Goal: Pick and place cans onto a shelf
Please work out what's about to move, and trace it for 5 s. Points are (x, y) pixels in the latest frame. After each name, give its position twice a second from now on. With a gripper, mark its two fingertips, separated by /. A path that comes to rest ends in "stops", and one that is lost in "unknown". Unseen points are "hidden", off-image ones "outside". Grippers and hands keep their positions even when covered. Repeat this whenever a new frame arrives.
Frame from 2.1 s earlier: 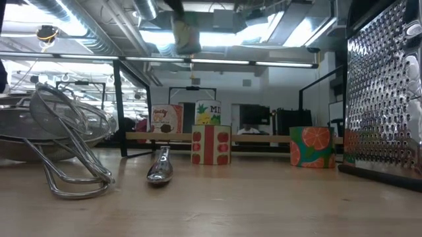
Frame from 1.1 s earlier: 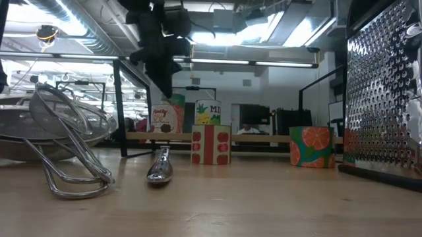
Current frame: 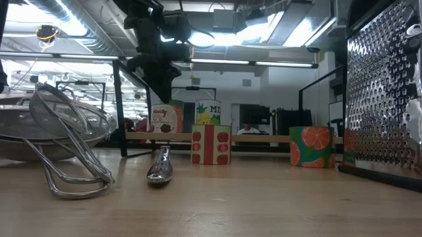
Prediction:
robot's left gripper: (169, 104)/(166, 104) (171, 103)/(169, 103) (182, 87)/(180, 87) (189, 57)/(187, 55) (192, 30)/(190, 26) (215, 42)/(212, 38) (220, 58)/(218, 55) (222, 67)/(221, 64) (229, 60)/(228, 58) stops
robot's right gripper: (339, 54)/(336, 56) (339, 54)/(336, 56) (339, 54)/(336, 56) (339, 54)/(336, 56) (339, 54)/(336, 56) (340, 35)/(335, 39) (338, 13)/(334, 21) (347, 29)/(350, 33) (327, 42)/(332, 47) (318, 61)/(325, 64) (314, 79)/(321, 83)

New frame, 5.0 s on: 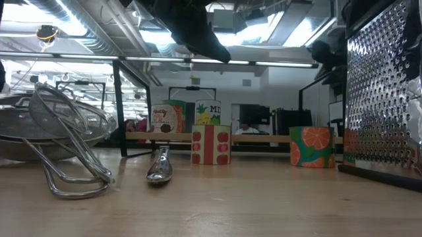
robot's left gripper: (229, 60)/(228, 58) (229, 63)/(228, 61) (229, 63)/(228, 61) (229, 63)/(228, 61) (229, 63)/(228, 61) (229, 63)/(228, 60) (229, 63)/(228, 60) (228, 63)/(228, 61) (229, 63)/(228, 61) (213, 36)/(212, 33) (170, 54)/(169, 51)
robot's right gripper: (314, 79)/(321, 83) (301, 100)/(307, 103) (303, 125)/(310, 127) (304, 141)/(312, 143) (304, 142)/(312, 144) (305, 136)/(312, 138) (316, 140)/(324, 141) (312, 141)/(321, 142) (310, 146)/(318, 147) (314, 147)/(314, 147) (316, 145)/(317, 145)

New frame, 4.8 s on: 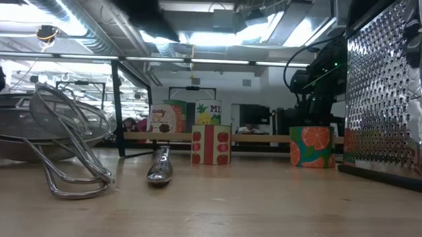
teal tuna can: hidden hidden (286, 88) (268, 75) (246, 59) (249, 67) (254, 101) (258, 122) (258, 125) stops
robot's left gripper: (181, 40)/(179, 38) (169, 57)/(167, 54) (173, 43)/(172, 40) (175, 32)/(173, 28) stops
robot's right gripper: (315, 147)/(315, 147) (314, 130)/(314, 130) (294, 96)/(294, 96) (262, 69)/(262, 69) (246, 44)/(246, 44) (258, 60)/(257, 61) (265, 96)/(264, 96) (270, 120)/(269, 120) (270, 122)/(269, 122) (272, 122)/(267, 122) (270, 112)/(265, 112)

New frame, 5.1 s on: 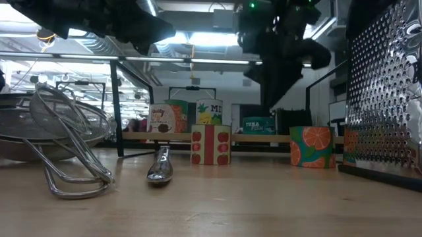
robot's left gripper: (175, 32)/(172, 29) (170, 15)/(168, 7) outside outside outside outside outside outside outside outside outside
robot's right gripper: (269, 104)/(264, 105) (273, 62)/(267, 65) (279, 45)/(273, 48) (279, 44)/(273, 48) (279, 44)/(274, 48) (279, 44)/(274, 48) (279, 44)/(274, 48) (279, 45)/(273, 48) (280, 45)/(274, 48) (285, 20)/(279, 24) (282, 19)/(276, 23)

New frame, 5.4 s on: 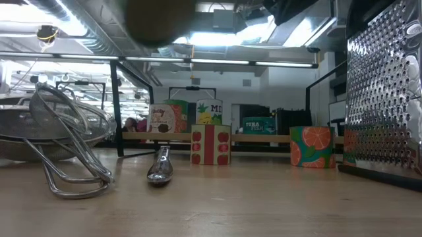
white and green vegetable can: (159, 15) (208, 27) (244, 48) (253, 87) (250, 100) (249, 101) (249, 101) (249, 101) (245, 107) (245, 110) (245, 111)
robot's left gripper: outside outside (224, 38)/(224, 38) (242, 76)/(242, 76) (237, 89)/(237, 89) (235, 90)/(235, 90) (235, 90)/(235, 90) (235, 90)/(235, 90) (235, 97)/(235, 97) (235, 102)/(235, 102) (235, 101)/(235, 102)
robot's right gripper: (284, 20)/(278, 23) (309, 3)/(302, 7) outside outside (293, 8)/(288, 11) (265, 52)/(264, 53) (263, 58)/(262, 58) (260, 66)/(259, 67) (254, 85)/(253, 85) stops

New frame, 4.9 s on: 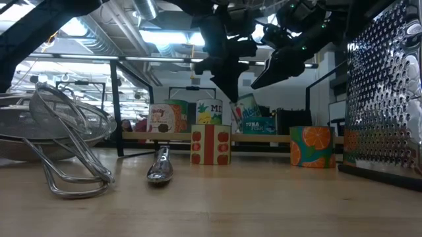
robot's left gripper: (235, 101)/(235, 102) (236, 101)/(235, 102) (236, 101)/(236, 101) (238, 101)/(237, 101) (243, 97)/(242, 97) (230, 58)/(230, 58) (182, 11)/(182, 11) (158, 33)/(158, 33) (155, 47)/(155, 46) stops
robot's right gripper: (253, 88)/(252, 88) (254, 88)/(253, 88) (255, 90)/(254, 90) (259, 93)/(257, 93) (259, 92)/(257, 92) (263, 63)/(261, 65) (274, 44)/(268, 49) (277, 42)/(270, 50) (284, 83)/(278, 88) (294, 114)/(287, 118) (302, 130)/(294, 134)

